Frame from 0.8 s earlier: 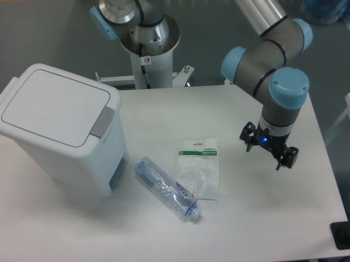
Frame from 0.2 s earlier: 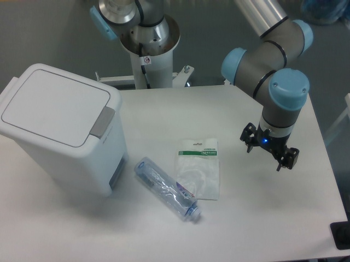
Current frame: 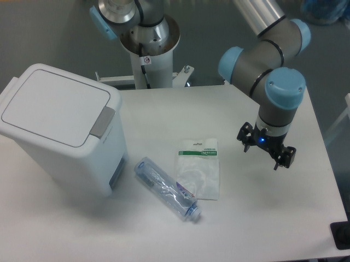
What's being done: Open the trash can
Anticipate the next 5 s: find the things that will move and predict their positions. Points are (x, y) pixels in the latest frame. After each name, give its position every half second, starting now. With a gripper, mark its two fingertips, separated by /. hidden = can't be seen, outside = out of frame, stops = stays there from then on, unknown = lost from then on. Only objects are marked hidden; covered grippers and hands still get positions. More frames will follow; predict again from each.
white trash can lid: (55, 108) (55, 108) (55, 108) (55, 108) (55, 108) (55, 108) (55, 108) (55, 107) (24, 73) (15, 73) (15, 73)
gripper: (275, 167)/(248, 150) (262, 162)/(229, 152) (216, 159)/(181, 146) (195, 162)/(157, 150) (173, 142)/(130, 137) (152, 139)/(111, 131) (147, 134)/(108, 126) (146, 134)/(108, 127) (147, 137)/(108, 129) (153, 135)/(113, 128) (198, 133)/(155, 128)

